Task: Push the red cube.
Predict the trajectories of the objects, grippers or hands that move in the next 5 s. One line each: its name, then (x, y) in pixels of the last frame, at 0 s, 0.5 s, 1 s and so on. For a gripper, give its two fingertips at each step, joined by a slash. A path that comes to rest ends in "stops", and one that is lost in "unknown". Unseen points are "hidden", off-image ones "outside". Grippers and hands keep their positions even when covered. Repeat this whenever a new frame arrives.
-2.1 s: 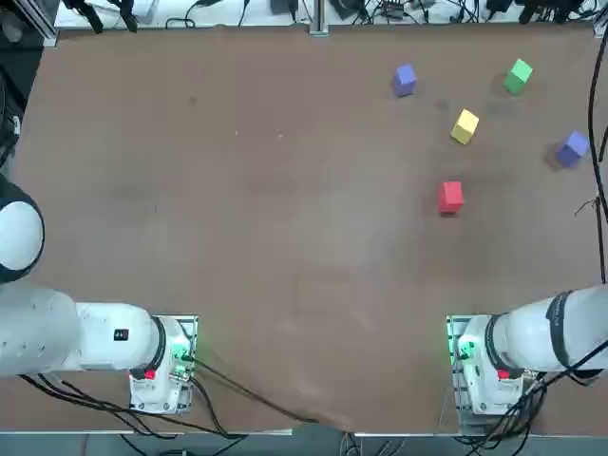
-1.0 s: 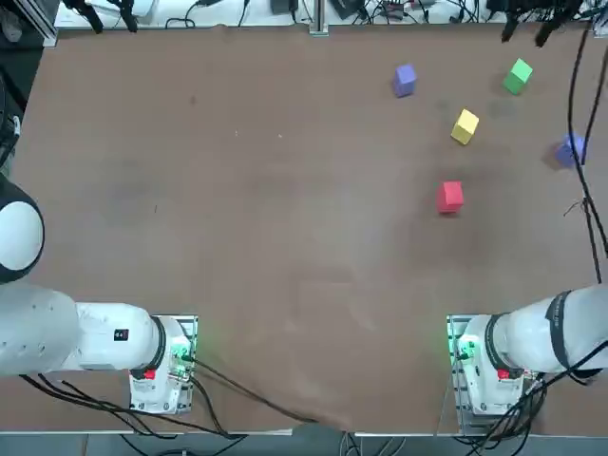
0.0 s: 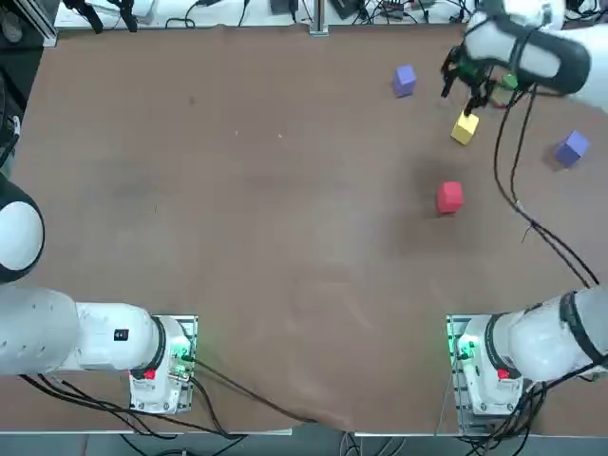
red cube: (450, 198) (450, 198) (450, 198) (450, 198) (450, 198) (450, 198) (450, 198) (450, 198) (456, 197) (462, 197) (467, 197)
right gripper: (444, 96)/(466, 115) (437, 119)/(454, 142) (437, 141)/(448, 163) (434, 161)/(442, 184) (430, 175)/(437, 197) (427, 186)/(434, 208) (428, 193)/(434, 212) (430, 199)/(435, 214) (437, 198)/(441, 212) (444, 197)/(448, 210) (451, 196)/(454, 208)

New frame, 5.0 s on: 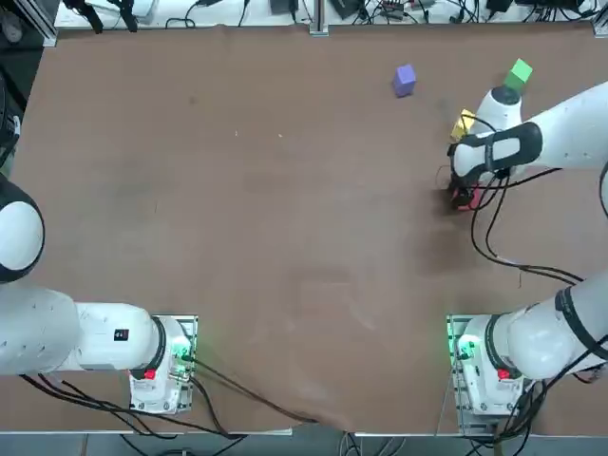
red cube: (467, 197) (483, 197) (499, 198) (511, 202) (523, 207) (535, 209) (544, 211) (552, 212) (559, 213) (563, 212) (569, 212)
right gripper: (451, 196)/(454, 208) (466, 195)/(470, 208) (482, 195)/(485, 208) (495, 197)/(498, 212) (505, 201)/(509, 216) (516, 206)/(522, 222) (526, 211)/(533, 229) (535, 213)/(543, 231) (543, 214)/(552, 232) (548, 213)/(559, 230) (554, 211)/(564, 229)

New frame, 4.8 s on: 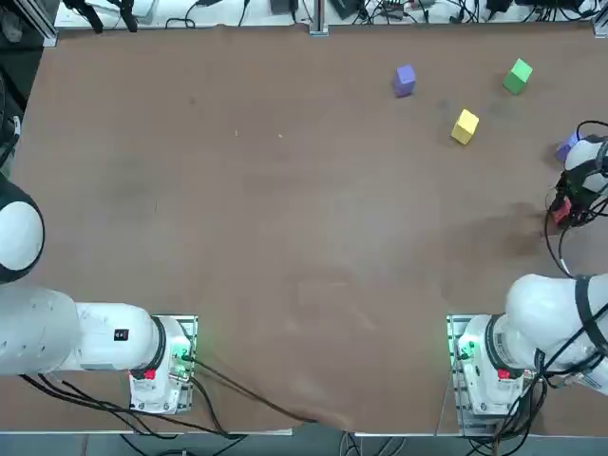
red cube: (566, 211) (573, 212) (575, 212) (577, 213) stops
right gripper: (551, 211)/(561, 228) (556, 212)/(566, 229) (558, 209)/(570, 230) (553, 193)/(569, 217) (539, 158)/(561, 181) (533, 112)/(561, 129) (527, 78)/(560, 85) (528, 48)/(562, 51) (529, 31)/(563, 31) (535, 35)/(571, 32) (534, 35)/(570, 31)

